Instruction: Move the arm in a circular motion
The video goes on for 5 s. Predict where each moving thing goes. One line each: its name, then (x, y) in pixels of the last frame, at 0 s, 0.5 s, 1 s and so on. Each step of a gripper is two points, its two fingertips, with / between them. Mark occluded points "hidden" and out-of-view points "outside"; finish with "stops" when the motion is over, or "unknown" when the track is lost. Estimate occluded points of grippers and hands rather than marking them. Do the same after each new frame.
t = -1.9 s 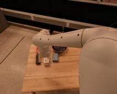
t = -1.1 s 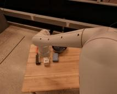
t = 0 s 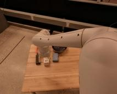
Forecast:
robot's right gripper: (41, 62)/(52, 61) (41, 58)/(52, 56) (38, 46)/(49, 42) (40, 48)/(51, 44) (49, 45)/(59, 43) (48, 40)/(58, 39) (38, 39)/(47, 37) (33, 43)/(41, 39) (36, 46)/(45, 41) (44, 50)/(53, 44) (46, 47)/(57, 43)

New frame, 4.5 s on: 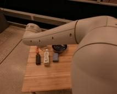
robot's right gripper: (44, 50)/(53, 44) (46, 47)/(57, 43) (39, 40)/(49, 37) (30, 41)/(40, 37) (26, 47)/(36, 42) (32, 50)/(43, 45) (46, 46)/(58, 44) (53, 40)/(64, 40) (45, 39)/(56, 36) (31, 41)/(42, 38) (22, 47)/(33, 42)

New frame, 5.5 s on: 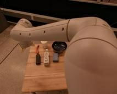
robot's right gripper: (23, 52)/(34, 46) (33, 55)/(44, 49) (46, 50)/(58, 48) (54, 42)/(65, 41) (42, 41)/(52, 37) (29, 44)/(40, 40) (22, 50)/(33, 44) (21, 56)/(32, 49) (36, 56)/(48, 51) (46, 51)/(58, 48) (48, 43)/(59, 41)

